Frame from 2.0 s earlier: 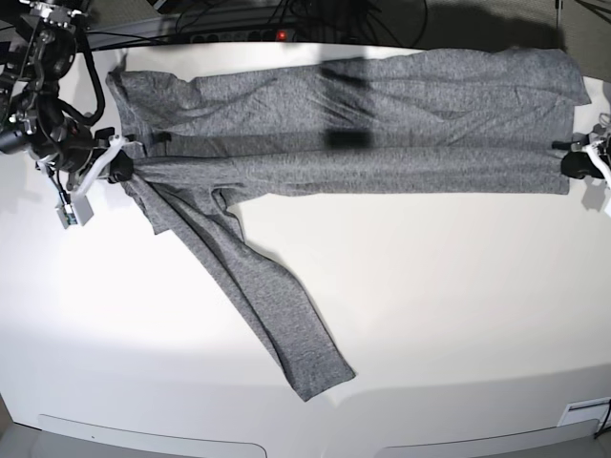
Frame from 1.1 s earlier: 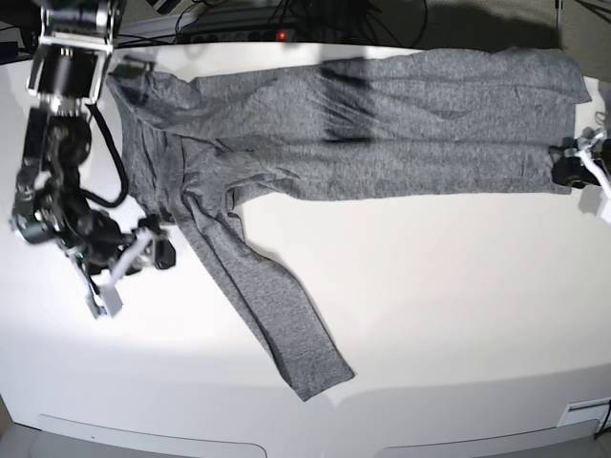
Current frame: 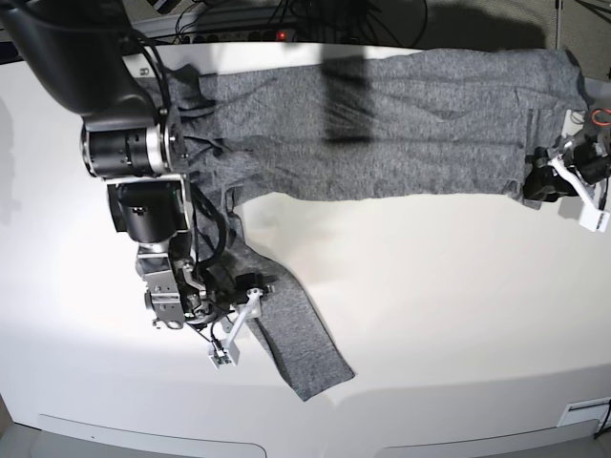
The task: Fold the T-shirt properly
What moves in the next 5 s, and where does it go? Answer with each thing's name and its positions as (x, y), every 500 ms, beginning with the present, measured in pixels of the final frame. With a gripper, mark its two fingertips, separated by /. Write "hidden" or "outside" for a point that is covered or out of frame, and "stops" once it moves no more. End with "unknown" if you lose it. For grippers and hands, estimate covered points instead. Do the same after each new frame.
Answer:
grey long-sleeved T-shirt: (330, 158) (330, 158) (336, 151) (342, 145) (346, 138) stops
robot's left gripper: (528, 191)/(518, 187) (528, 191)/(518, 187) (532, 191)/(522, 188) (547, 193)/(536, 190) (547, 193)/(536, 190) (545, 194)/(534, 191) (546, 203)/(535, 200) (464, 250)/(451, 242) (367, 213)/(351, 202) (339, 238)/(323, 228) (341, 225)/(327, 217)
robot's right gripper: (262, 307)/(235, 315) (248, 309)/(246, 310) (326, 284)/(324, 285) (392, 231)/(390, 233) (438, 154)/(437, 156) (444, 135)/(439, 140) (441, 202)/(420, 228) (221, 253)/(195, 267) (154, 221)/(129, 230) stops

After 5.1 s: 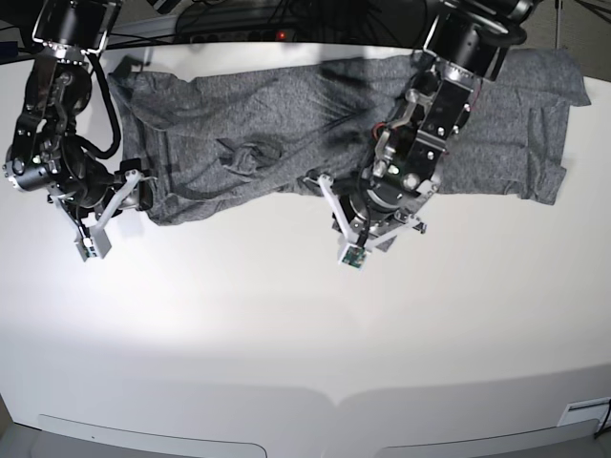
robot's left gripper: (337, 220)/(334, 219) (363, 268)/(362, 267) (493, 211)/(492, 211) (545, 152)/(544, 152) (569, 148)/(541, 145) (604, 149)/(579, 149) (591, 120)/(577, 120) (578, 104)/(565, 106) (539, 119)/(528, 121) (521, 125)/(520, 125) (554, 162)/(553, 162)

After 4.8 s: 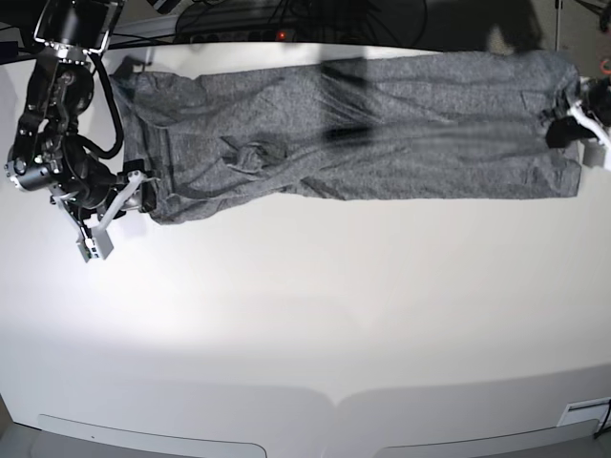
grey long-sleeved T-shirt: (347, 134) (370, 141) (347, 139) (314, 137) (302, 137) stops
robot's left gripper: (545, 141)/(544, 141) (563, 174)/(561, 173) (510, 179)/(508, 178) (406, 177)/(404, 176) (344, 170)/(341, 169) (330, 174)/(323, 172) (342, 194)/(321, 178) (395, 165)/(375, 153) (353, 112)/(338, 97) (340, 101)/(332, 84) (428, 171)/(411, 158)
robot's right gripper: (158, 219)/(133, 227) (158, 219)/(133, 227) (173, 221)/(149, 229) (180, 221)/(155, 229) (179, 221)/(155, 228) (179, 221)/(155, 228) (180, 221)/(155, 228) (180, 221)/(155, 228) (180, 221)/(155, 228) (180, 220)/(155, 228) (149, 186)/(129, 197)

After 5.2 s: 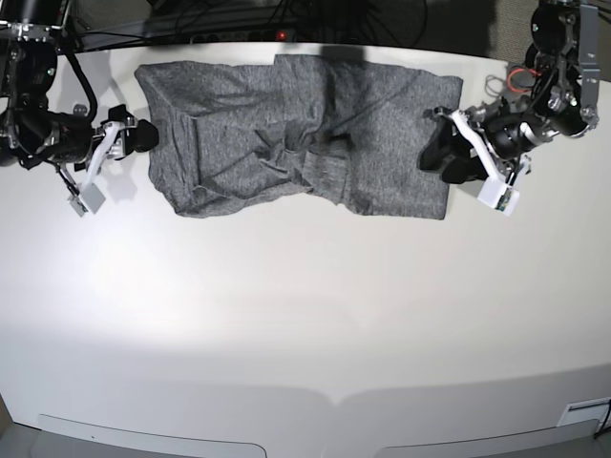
grey long-sleeved T-shirt: (301, 135) (301, 135) (306, 135) (311, 134) (310, 133) (343, 136) (365, 136) stops
robot's left gripper: (434, 173)/(416, 161) (434, 175)/(416, 163) (434, 175)/(416, 163) (434, 174)/(416, 162) (449, 159)/(434, 148) (450, 141)/(436, 131) (428, 138)/(413, 128) (406, 131)/(391, 121) (475, 142)/(460, 132) (491, 173)/(476, 160) (379, 122)/(365, 100)
robot's right gripper: (153, 157)/(133, 168) (153, 143)/(136, 146) (199, 138)/(183, 141) (207, 138)/(206, 138) (182, 168)/(180, 169) (309, 175)/(307, 176) (429, 183)/(427, 185) (472, 168)/(470, 170) (508, 156)/(491, 179) (393, 254)/(372, 272) (223, 226)/(203, 236)

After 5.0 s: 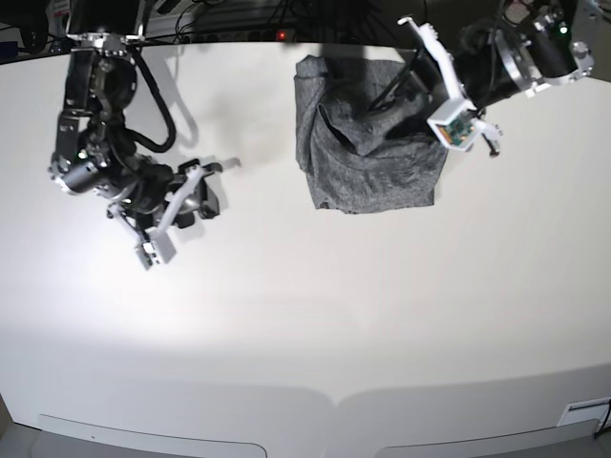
grey long-sleeved T-shirt: (369, 135) (369, 135) (369, 135) (369, 135) (369, 135) (369, 135) (390, 129) (416, 122) (417, 121) (423, 124) (424, 138)
robot's left gripper: (379, 122)/(365, 100) (366, 130)/(353, 110) (362, 123)/(349, 103) (359, 127)/(346, 108) (360, 114)/(357, 110) (377, 108)/(376, 107) (466, 96)/(465, 96) (480, 62)/(479, 61) (507, 121)/(498, 118) (518, 131)/(509, 128) (479, 179)/(470, 177)
robot's right gripper: (223, 226)/(203, 236) (209, 215)/(189, 225) (209, 217)/(189, 226) (209, 216)/(189, 226) (209, 217)/(189, 226) (212, 220)/(192, 230) (212, 221)/(192, 230) (215, 218)/(195, 227) (224, 217)/(205, 226) (260, 217)/(256, 219) (306, 199)/(305, 200)

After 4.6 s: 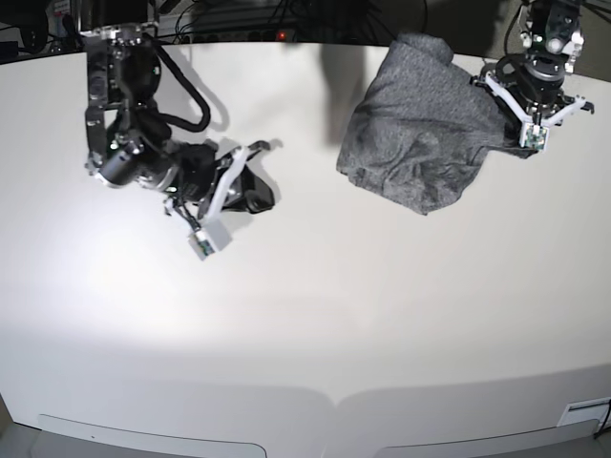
grey long-sleeved T-shirt: (424, 125) (424, 142) (425, 159) (425, 176) (425, 176) (425, 176) (424, 176) (422, 176) (420, 176) (418, 179) (416, 182)
robot's left gripper: (508, 132)/(500, 129) (477, 193)/(469, 190) (454, 230)/(447, 227) (495, 225)/(485, 223) (505, 226)/(486, 220) (528, 233)/(510, 226) (485, 165)/(465, 151) (461, 164)/(440, 151) stops
robot's right gripper: (278, 216)/(277, 216) (302, 203)/(301, 204) (307, 204)/(306, 205) (317, 213)/(297, 231) (334, 221)/(314, 239) (359, 290)/(338, 302) (402, 291)/(385, 302) (344, 236)/(332, 252) (395, 230)/(383, 246) (391, 228)/(386, 234) (388, 266)/(387, 267)

